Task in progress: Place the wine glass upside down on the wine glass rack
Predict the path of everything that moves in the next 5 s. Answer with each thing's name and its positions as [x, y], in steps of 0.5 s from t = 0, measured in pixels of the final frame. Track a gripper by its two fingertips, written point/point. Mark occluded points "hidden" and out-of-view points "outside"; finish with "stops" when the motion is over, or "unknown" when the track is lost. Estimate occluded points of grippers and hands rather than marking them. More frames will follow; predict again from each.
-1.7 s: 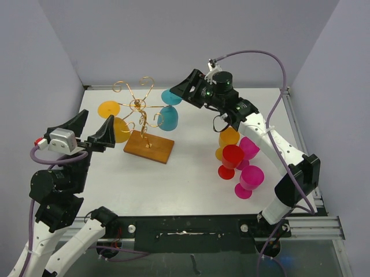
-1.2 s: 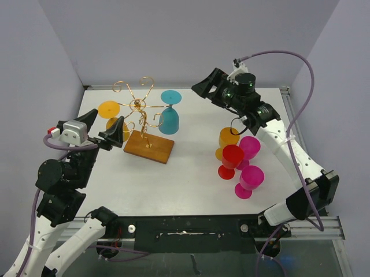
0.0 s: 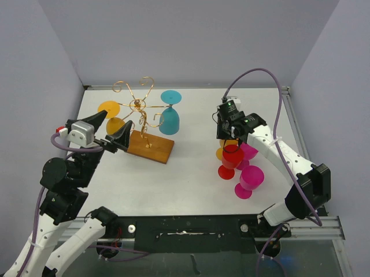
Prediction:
orange wine glass: [227, 143] [225, 140] [227, 108] [226, 92] [222, 83] [208, 88] [201, 92] [200, 97] [201, 101] [198, 101] [194, 100]
robot's left gripper: [108, 110]/[132, 119] [115, 109]/[138, 118] [132, 101]/[151, 112] [160, 90]/[171, 96] [187, 91]/[193, 92] [185, 92]/[191, 89] [183, 89]/[186, 85] [185, 88]/[186, 85] [186, 87]/[187, 85] [187, 86]/[187, 85] [183, 83]/[184, 83]
robot's right gripper: [220, 136]/[225, 136] [220, 135]/[222, 135] [228, 103]/[230, 104] [234, 95]/[236, 96] [233, 89]/[234, 89] [222, 94]/[223, 94] [215, 100]/[215, 99] [213, 107]/[214, 106] [212, 113]/[212, 112] [209, 119]/[212, 115] [223, 112]/[232, 113]

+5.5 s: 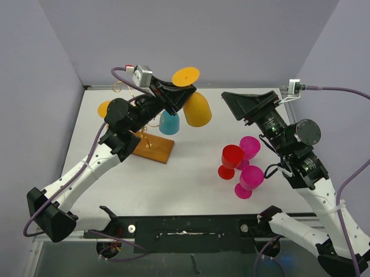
orange wine glass: [194, 100] [194, 104] [193, 115] [190, 118] [195, 122] [194, 124] [187, 125] [180, 124] [171, 122] [166, 123] [155, 121]
robot's left gripper: [192, 85]/[194, 86] [195, 91]/[197, 93] [197, 104]/[198, 106] [190, 106]/[196, 113] [177, 112]/[185, 118] [177, 114]/[180, 111] [179, 115]/[181, 113] [176, 116]/[177, 115] [167, 112]/[167, 111] [161, 110]/[162, 109] [149, 107]/[149, 106]
robot's right gripper: [223, 93]/[230, 94] [210, 87]/[215, 93] [201, 99]/[203, 103] [201, 105]/[201, 106] [204, 112]/[204, 113] [203, 115]/[204, 116] [195, 116]/[196, 117] [191, 117]/[193, 121] [205, 112]/[210, 120] [213, 113]/[221, 121] [217, 113]/[226, 121]

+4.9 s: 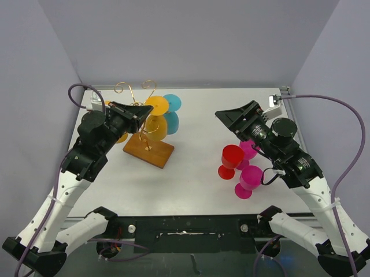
orange wine glass: [156, 121] [150, 123] [148, 130] [146, 135] [146, 138] [150, 138] [152, 141] [154, 142] [157, 141] stops
robot's left gripper: [150, 107]/[151, 106] [145, 108]/[145, 108] [141, 118]/[141, 117] [143, 124]/[143, 124] [141, 127]/[141, 126] [149, 127]/[149, 126] [150, 127]/[153, 122] [147, 130]/[152, 125] [145, 138]/[152, 135] [124, 121]/[137, 126] [95, 113]/[112, 115]
robot's right gripper: [217, 113]/[225, 121] [218, 113]/[226, 121] [218, 112]/[226, 121] [217, 112]/[225, 121] [216, 113]/[225, 121] [216, 113]/[224, 122] [216, 113]/[224, 122] [219, 113]/[227, 123] [219, 114]/[229, 123] [221, 132]/[238, 136] [220, 146]/[234, 146]

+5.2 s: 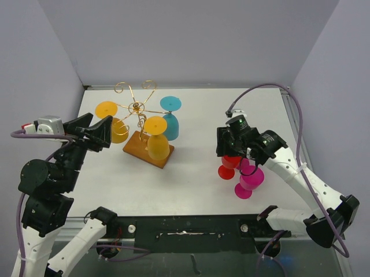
red wine glass: [231, 160] [230, 160] [230, 160] [227, 153] [221, 134] [221, 113] [220, 95] [214, 92] [208, 92] [202, 92] [200, 92]
robot's left gripper: [93, 112]/[111, 114] [96, 112]/[114, 114] [103, 109]/[120, 112] [112, 107]/[128, 111] [144, 105]/[153, 112] [160, 104]/[164, 112] [167, 96]/[169, 95] [188, 97]/[191, 92] [184, 88]/[185, 81] [184, 83]/[185, 78] [185, 77]/[185, 75]
robot's right gripper: [218, 151]/[231, 150] [220, 154]/[225, 153] [220, 153]/[223, 153] [219, 151]/[221, 151] [222, 130]/[224, 130] [225, 113]/[227, 113] [228, 101]/[230, 100] [227, 99]/[228, 99] [218, 101]/[219, 100] [212, 104]/[213, 104] [208, 106]/[209, 106]

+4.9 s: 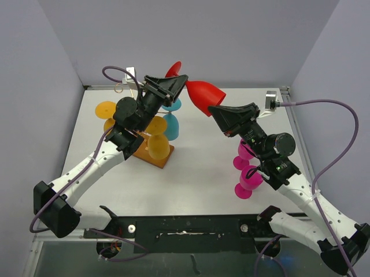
red wine glass: [200, 92] [199, 92] [192, 86] [185, 80] [184, 83] [186, 85] [187, 85] [194, 86] [200, 90] [198, 93] [198, 94]
robot's left gripper: [185, 78]/[185, 76] [185, 76]/[185, 75] [180, 69]/[180, 69] [181, 66]/[183, 67] [183, 73]/[184, 74] [187, 76]/[188, 77] [189, 77]/[190, 79] [182, 81]/[191, 92] [178, 83]/[183, 83] [185, 93]/[188, 91] [184, 91]/[184, 89]
robot's right gripper: [209, 106]/[210, 105] [206, 109]/[209, 107] [221, 109]/[230, 109] [213, 80]/[222, 83] [196, 79]/[203, 83] [193, 70]/[197, 76] [190, 73]/[191, 74] [196, 76]/[197, 77] [203, 84]/[204, 85] [201, 88]/[202, 89] [200, 90]/[201, 90]

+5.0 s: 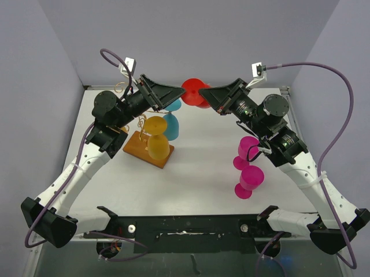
red wine glass: [198, 94] [195, 95] [193, 75] [155, 56] [133, 58] [137, 74] [138, 84] [139, 91] [146, 97] [153, 93] [151, 89]
robot's left gripper: [183, 91]/[184, 89] [185, 92]/[185, 92] [182, 72]/[182, 72] [146, 52]/[146, 51] [124, 50]/[124, 50] [129, 64]/[130, 64] [131, 75]/[131, 74] [132, 82]/[133, 81] [140, 88]/[140, 87] [149, 84]/[149, 84] [148, 79]/[148, 78]
robot's right gripper: [200, 90]/[201, 90] [197, 91]/[199, 91] [203, 89]/[212, 91] [212, 98]/[223, 99] [209, 107]/[220, 109] [210, 109]/[220, 112] [211, 110]/[221, 113] stops

